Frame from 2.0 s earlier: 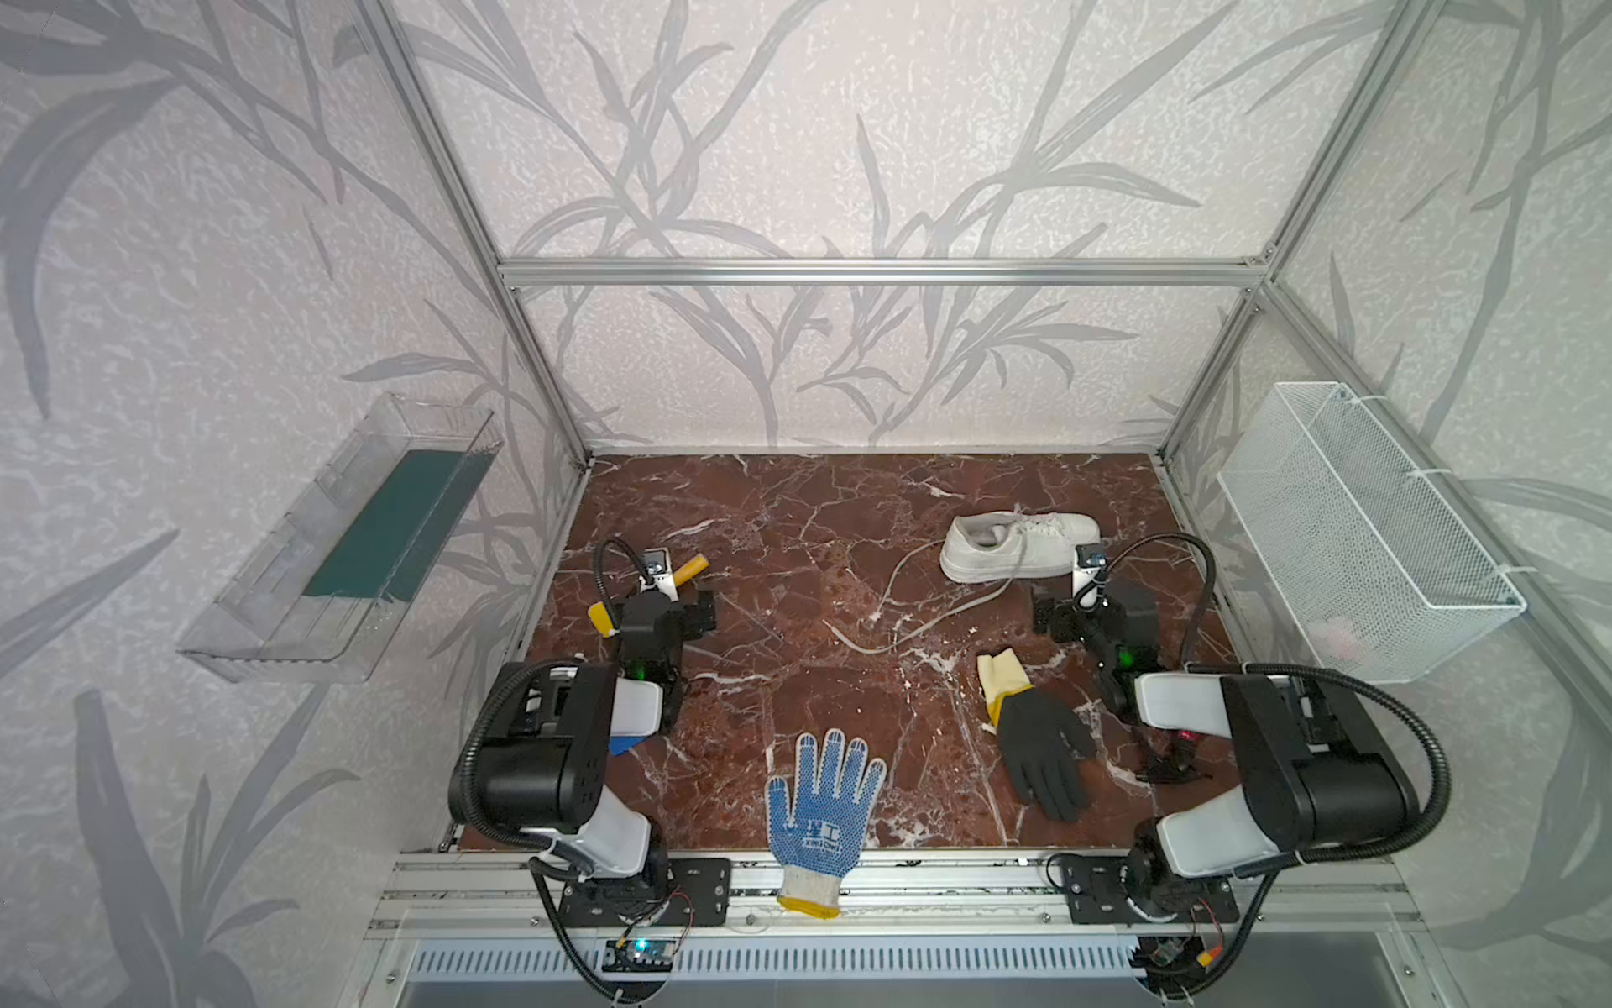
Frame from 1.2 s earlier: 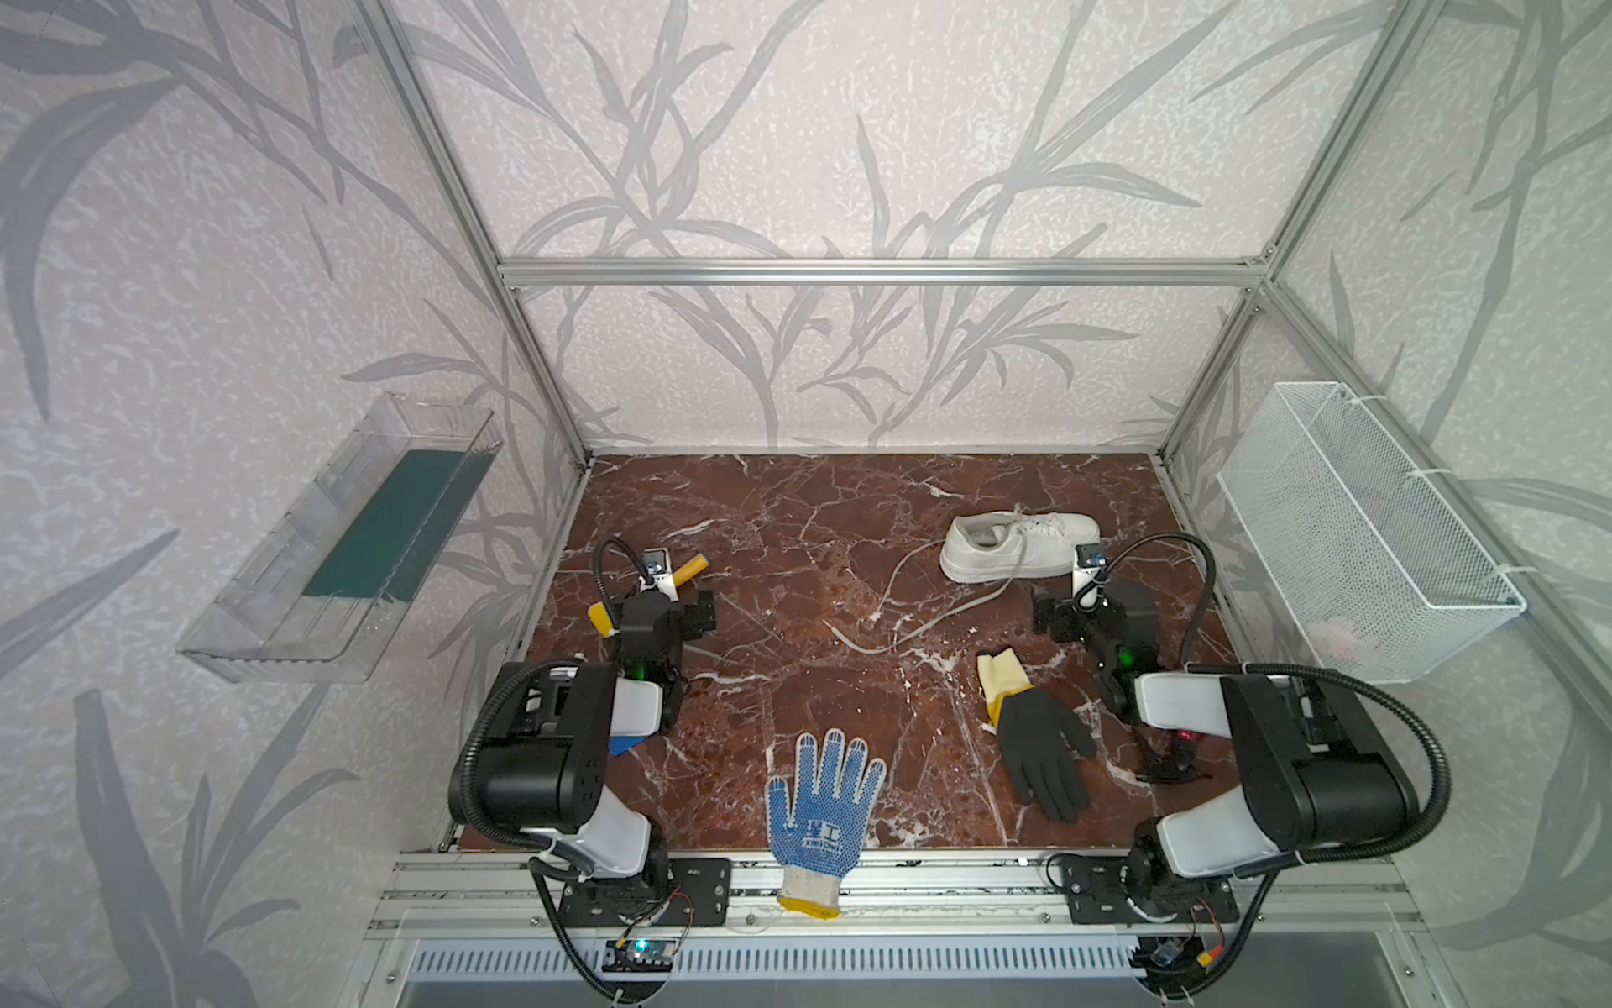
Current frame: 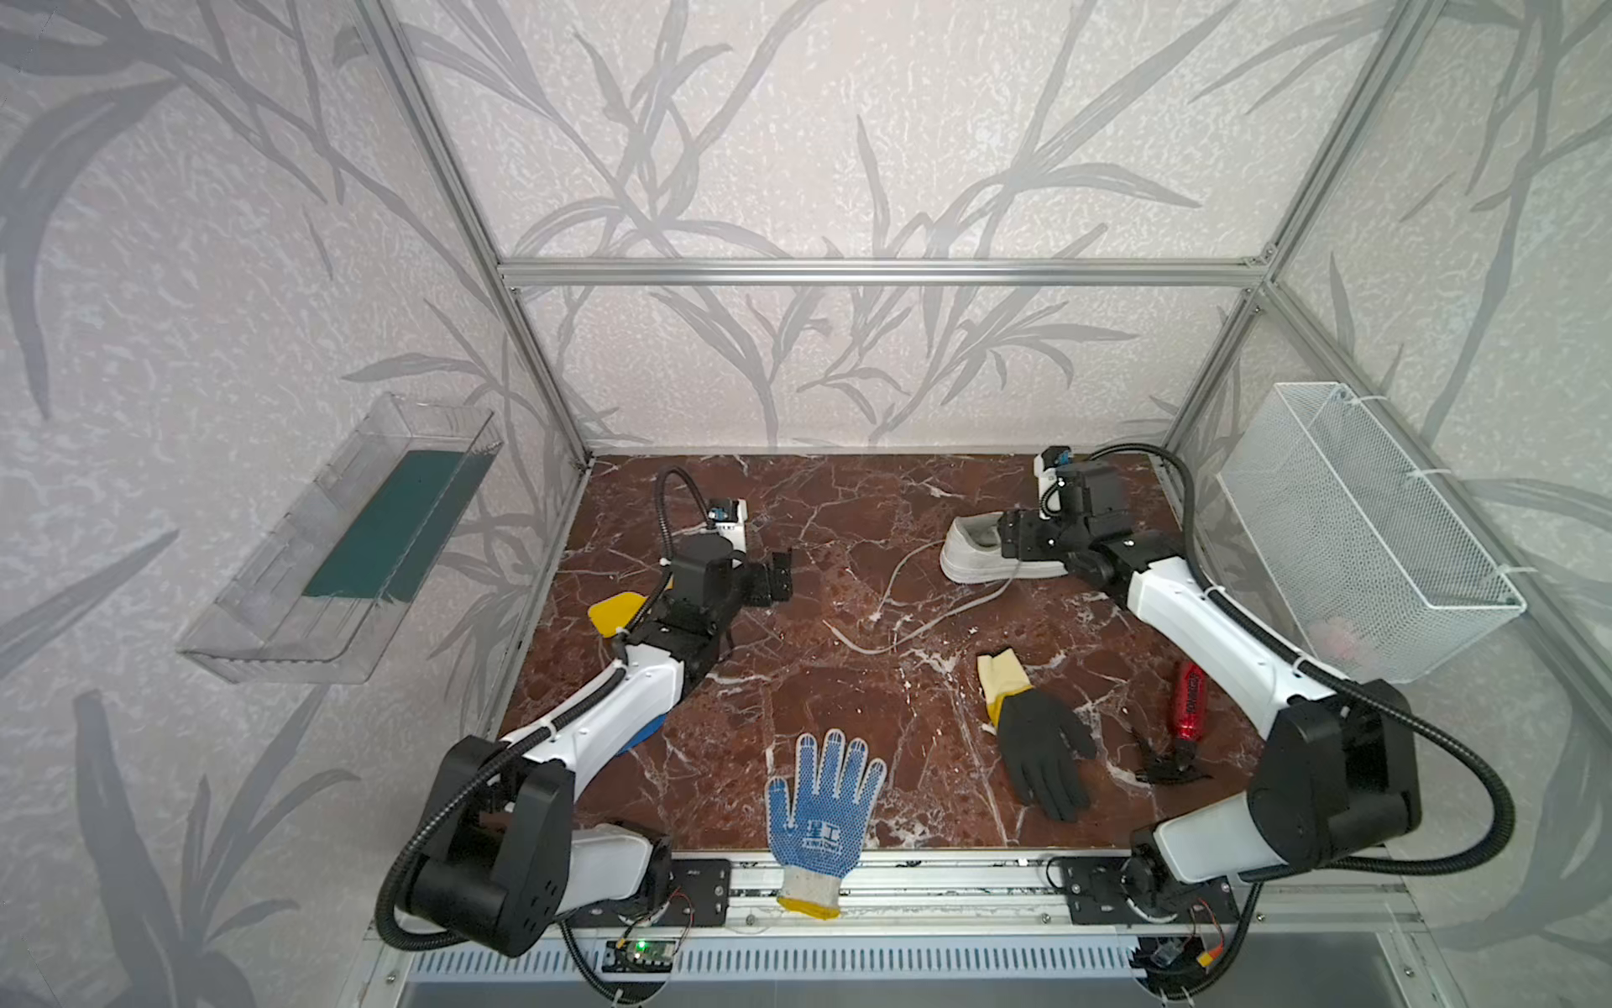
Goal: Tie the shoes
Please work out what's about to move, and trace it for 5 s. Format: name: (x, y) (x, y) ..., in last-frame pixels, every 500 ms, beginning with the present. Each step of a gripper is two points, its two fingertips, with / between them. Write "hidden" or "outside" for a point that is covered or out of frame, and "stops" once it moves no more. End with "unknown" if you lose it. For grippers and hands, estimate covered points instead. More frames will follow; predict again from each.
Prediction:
white lace-up shoe: (1017, 547) (1017, 547) (1017, 547) (995, 553) (923, 573) (907, 582) stops
left gripper: (786, 552)/(786, 552) (846, 580)/(846, 580) (844, 580)/(844, 580) (833, 573)/(833, 573) (819, 582)/(819, 582) (819, 585)/(819, 585) (820, 591)/(822, 594) (823, 600)/(829, 610) (828, 606)/(836, 618) stops
right gripper: (1000, 519)/(1007, 512) (965, 527)/(975, 517) (950, 534)/(957, 527) (931, 540)/(936, 536) (880, 586)/(885, 591) (887, 604)/(894, 609) (909, 609)/(917, 617) (951, 596)/(961, 609) (960, 601)/(970, 615) (948, 609)/(958, 623) (937, 618)/(947, 631)

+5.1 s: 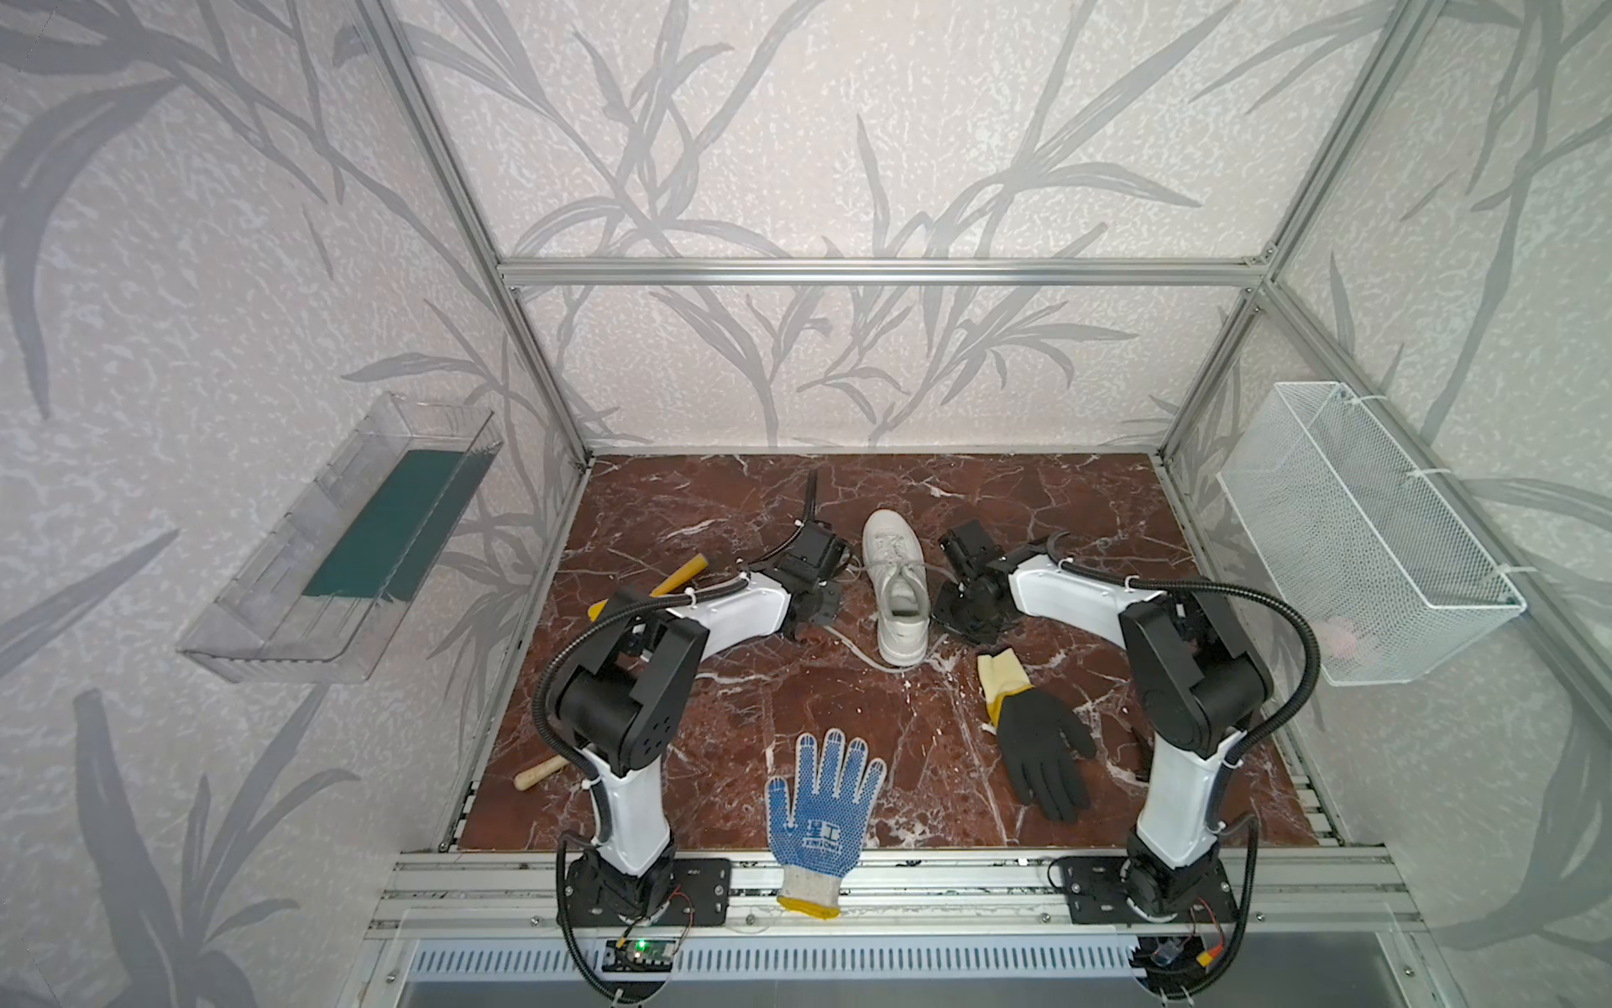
left gripper: (826, 612)/(836, 622) (825, 611)/(831, 617) (819, 590)/(820, 591) (817, 603)/(817, 603) (831, 615)/(831, 615) (871, 605)/(872, 607) (924, 597)/(927, 602) (909, 575)/(919, 582) (887, 542)/(892, 544) (878, 501)/(878, 501) (874, 459)/(874, 459)
right gripper: (934, 620)/(944, 633) (936, 616)/(941, 624) (957, 598)/(958, 600) (955, 587)/(955, 587) (931, 574)/(931, 574) (918, 556)/(918, 556) (912, 542)/(912, 542) (912, 542)/(912, 542) (907, 534)/(907, 534) (906, 528)/(912, 537) (911, 525)/(921, 537)

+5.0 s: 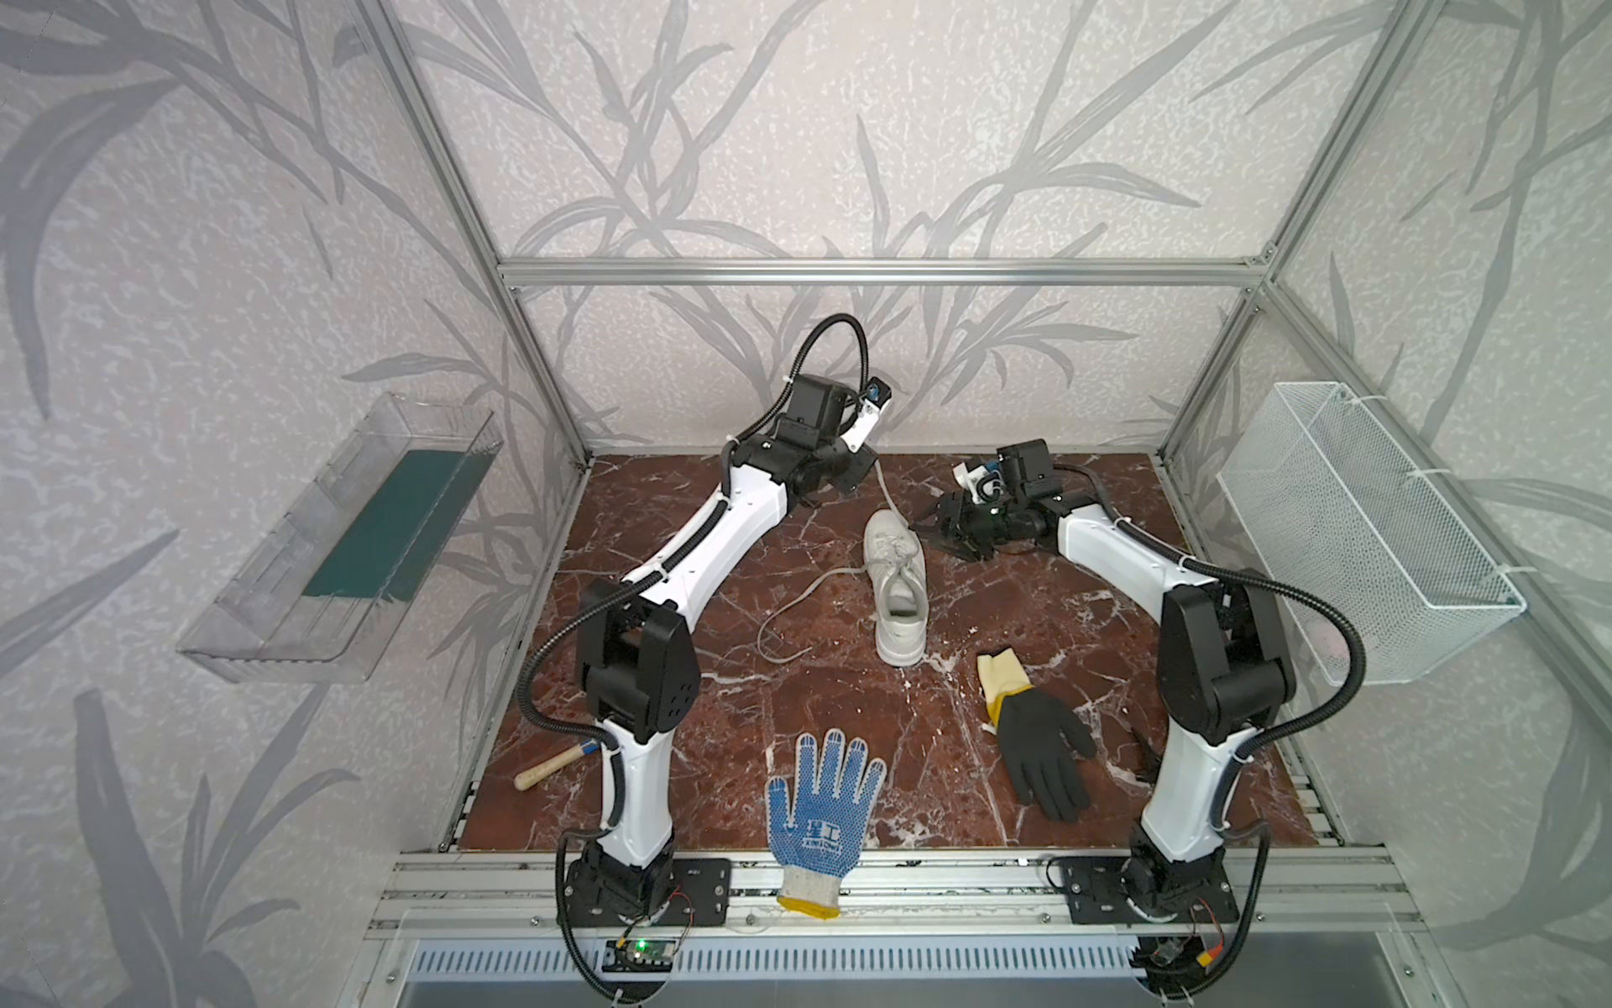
left gripper: (874, 461)/(874, 461) (863, 451)/(863, 451) (840, 465)/(840, 465) (810, 485)/(810, 485) (780, 506)/(780, 506) (753, 506)/(753, 506) (751, 485)/(751, 486) (738, 479)/(741, 492) (759, 522)/(761, 536) (772, 560)/(775, 572) (778, 594)/(782, 601)
right gripper: (912, 524)/(922, 537) (900, 536)/(910, 546) (902, 539)/(912, 549) (911, 539)/(921, 549) (921, 539)/(931, 549) (927, 539)/(937, 549) (930, 539)/(940, 549) (932, 534)/(942, 547) (932, 536)/(942, 547) (934, 543)/(944, 553) (938, 554)/(948, 564)

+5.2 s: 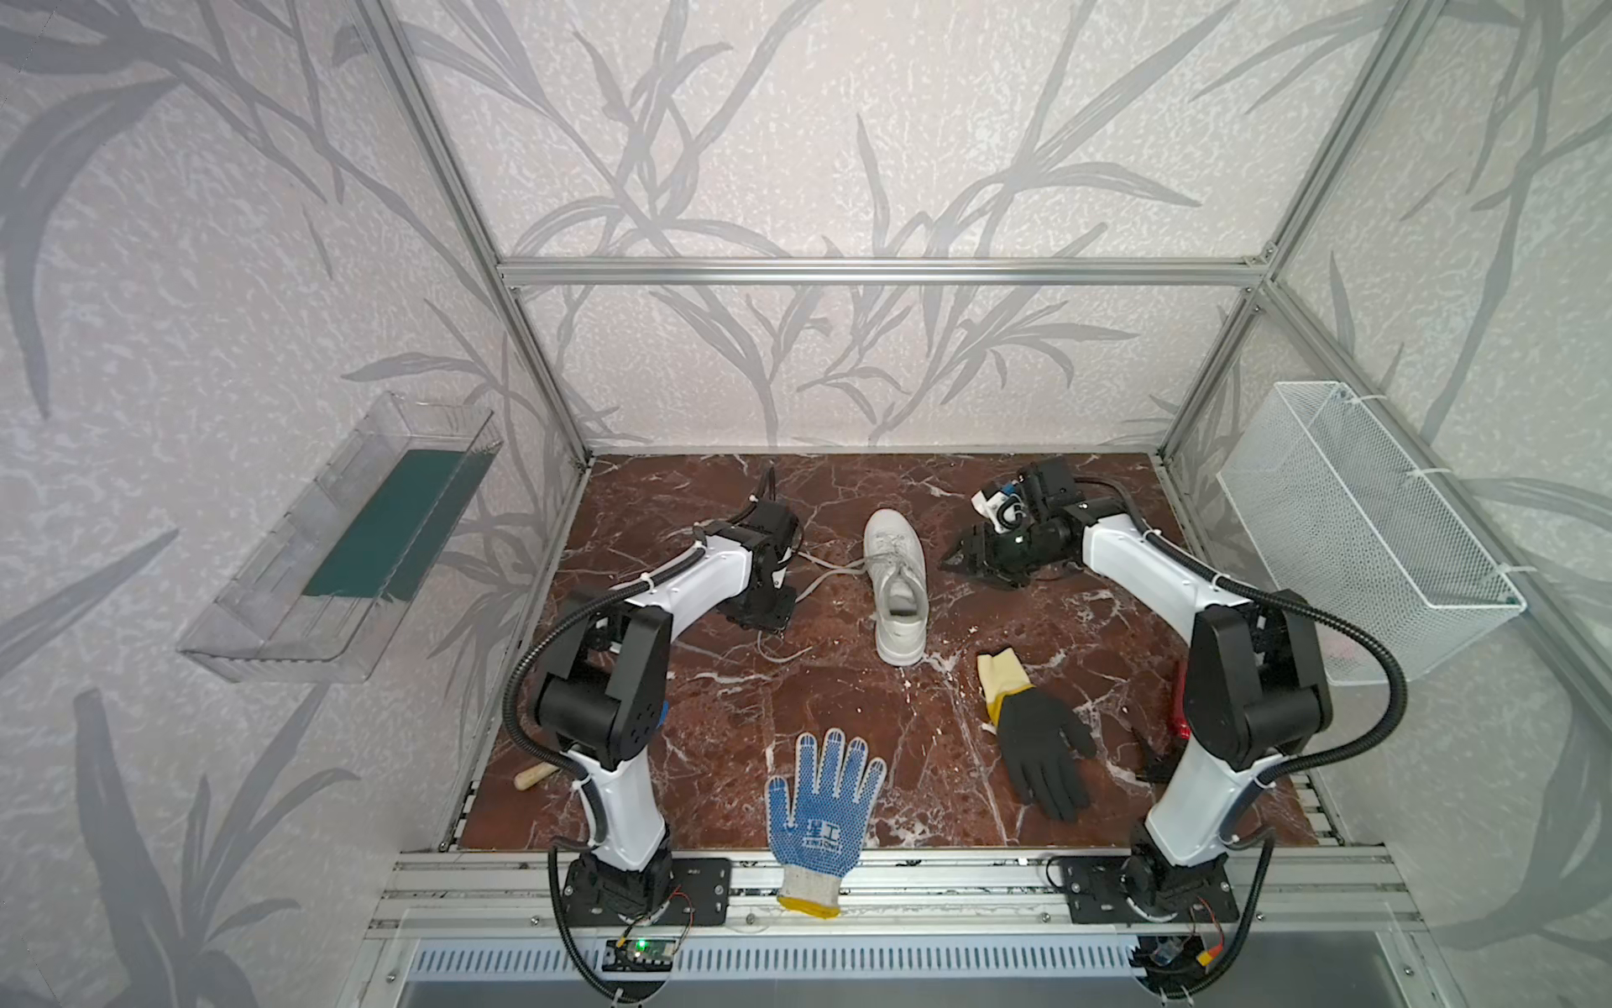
left gripper: (781, 610)/(786, 615) (792, 578)/(795, 582) (802, 547)/(804, 548) (838, 496)/(838, 496) (958, 469)/(958, 469) (1027, 527)/(1025, 532) (1008, 518)/(1004, 530) (946, 495)/(941, 511) (892, 516)/(887, 531) (868, 537)/(863, 552) (859, 542)/(854, 557)
right gripper: (939, 559)/(950, 570) (944, 559)/(954, 569) (948, 558)/(959, 568) (962, 558)/(972, 569) (1017, 555)/(1027, 568) (1046, 552)/(1056, 564) (1050, 565)/(1062, 580) (1028, 584)/(1042, 599) (1007, 590)/(1022, 605) (993, 590)/(1008, 605) (987, 591)/(1000, 603)

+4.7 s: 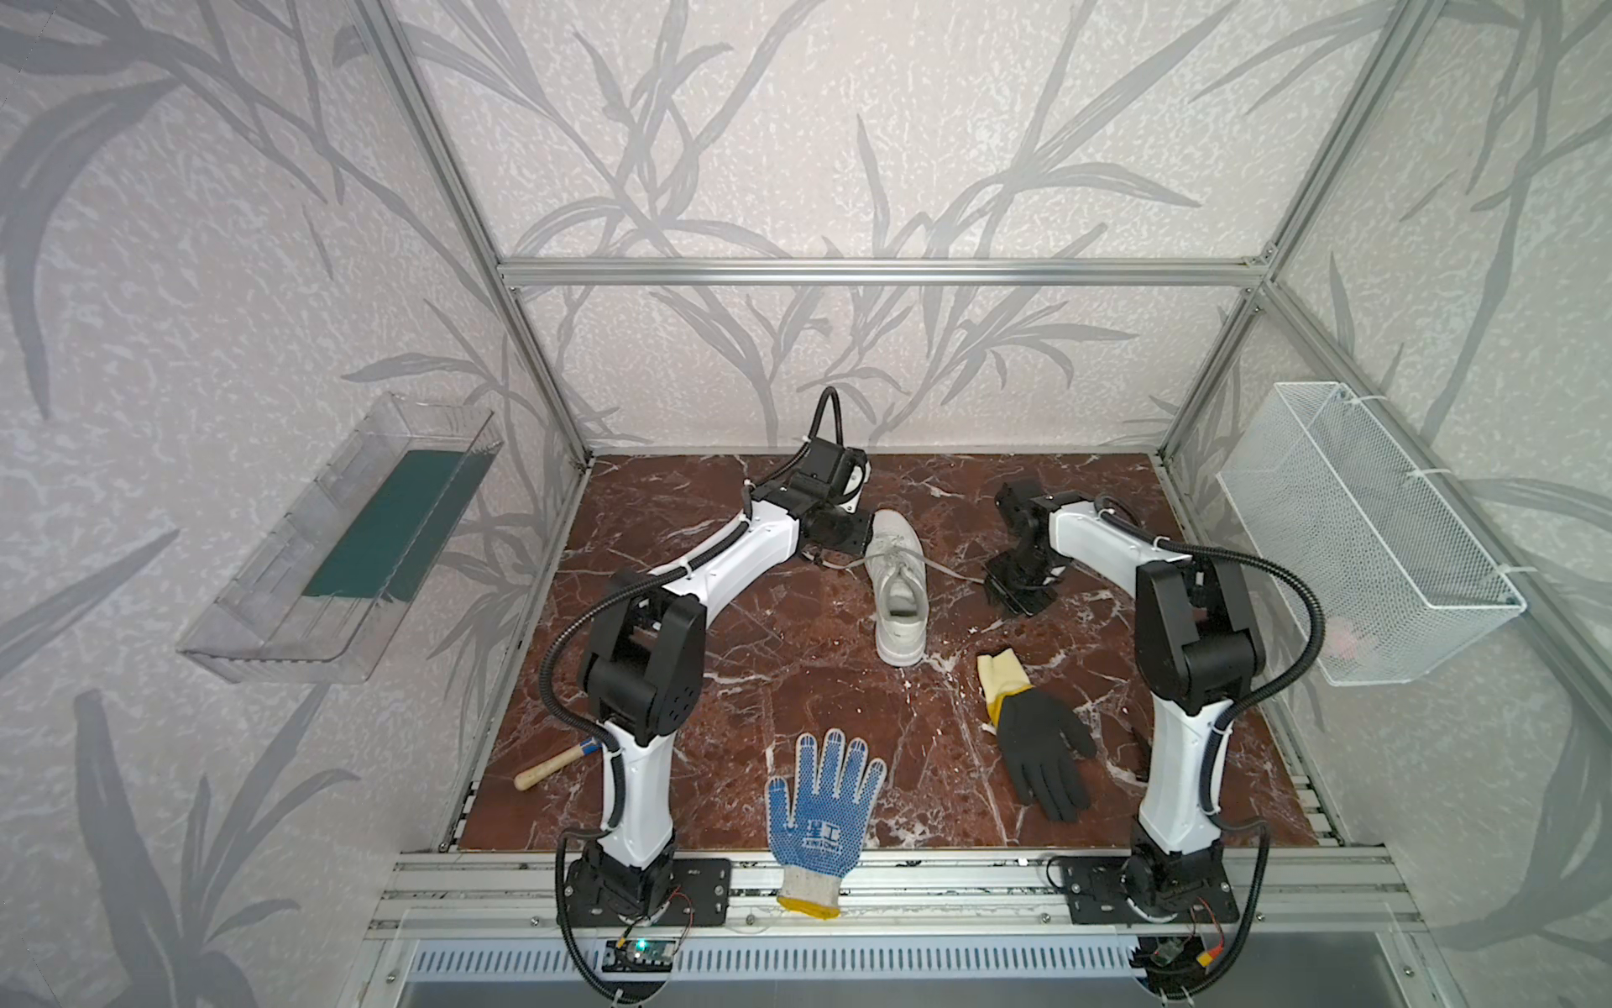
left gripper: (864, 542)/(859, 557) (856, 542)/(851, 557) (854, 546)/(851, 557) (851, 547)/(851, 547) (884, 547)/(884, 547) (894, 542)/(894, 542) stops
right gripper: (987, 590)/(1003, 605) (987, 592)/(998, 602) (987, 590)/(991, 593) (990, 590)/(990, 590) (960, 557)/(960, 557) (944, 537)/(944, 537) (927, 548)/(927, 548) (916, 553)/(916, 553) stops

